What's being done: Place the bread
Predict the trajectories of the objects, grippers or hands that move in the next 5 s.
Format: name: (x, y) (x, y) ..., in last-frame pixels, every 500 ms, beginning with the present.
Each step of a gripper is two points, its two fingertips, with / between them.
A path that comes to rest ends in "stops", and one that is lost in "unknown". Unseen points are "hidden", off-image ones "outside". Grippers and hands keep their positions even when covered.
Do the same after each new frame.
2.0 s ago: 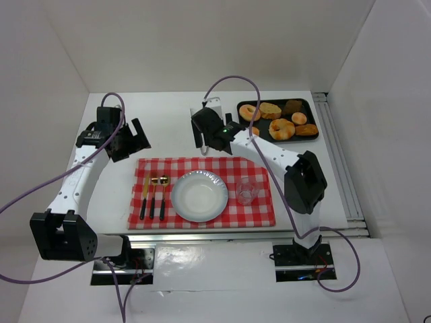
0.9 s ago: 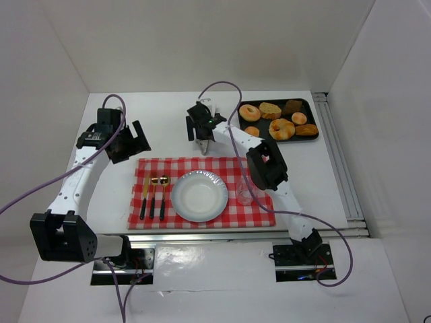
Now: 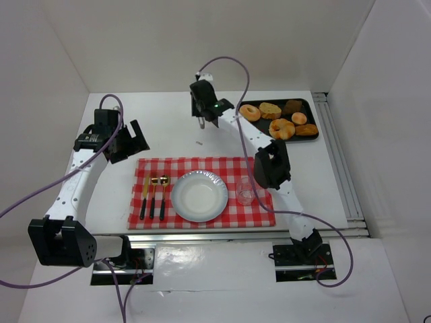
metal tongs: (201, 104) (260, 104) (256, 118) (257, 121) (259, 120) (261, 120) (261, 124) (260, 124) (258, 125) (260, 124) (270, 118)
plain glazed bagel: (250, 112) (250, 112) (250, 112) (250, 112) (250, 112) (250, 112) (250, 112) (250, 112) (250, 112) (252, 108) (259, 99)
robot's left gripper: (126, 157)/(148, 147) (127, 157)/(148, 147) (130, 156)/(151, 147) (131, 155)/(152, 146) (134, 156)/(154, 146) stops
robot's right gripper: (195, 109)/(201, 109) (255, 103)/(266, 106) (257, 119)/(268, 122) (257, 123)/(268, 127) (261, 122)/(269, 129) (257, 121)/(265, 129) (259, 122)/(267, 131) (258, 123)/(265, 133) (256, 123)/(262, 131) (258, 123)/(261, 127) (270, 119)/(273, 123)

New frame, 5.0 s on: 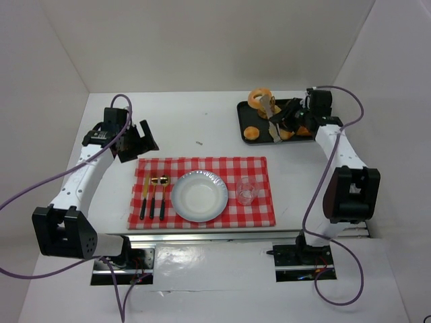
metal tongs: (271, 118) (237, 174) (232, 198) (250, 170) (273, 136) (290, 116) (291, 112) (293, 109) (294, 109) (295, 110) (293, 113)
plain glazed bagel: (260, 98) (205, 161) (200, 191) (201, 198) stops
robot's right gripper: (270, 119)/(273, 123) (237, 173)/(241, 174) (232, 200)/(237, 200) (225, 187)/(237, 186) (246, 138)/(260, 140) (289, 110)/(302, 116) (289, 109)/(301, 115) (287, 109)/(300, 115) (287, 107)/(298, 112) (287, 106)/(301, 113) (287, 113)/(296, 117)

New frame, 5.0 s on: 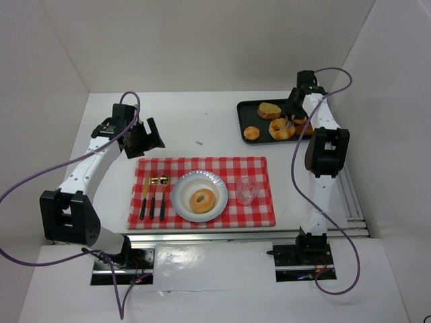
metal tongs: (293, 113) (294, 99) (255, 110) (206, 173) (201, 199) (205, 216) (209, 222) (213, 229) (215, 228) (206, 198) (214, 121)
dark brown croissant: hidden hidden (251, 98) (193, 169) (186, 190) stops
robot's right gripper: (287, 113)/(296, 117) (291, 99)/(300, 104) (256, 104)/(268, 107) (199, 186)/(210, 181) (198, 199)/(212, 192) (196, 188)/(213, 179) (206, 193)/(222, 185) (214, 217)/(227, 208) (221, 219)/(223, 217) (217, 191)/(217, 191) (223, 119)/(223, 119)

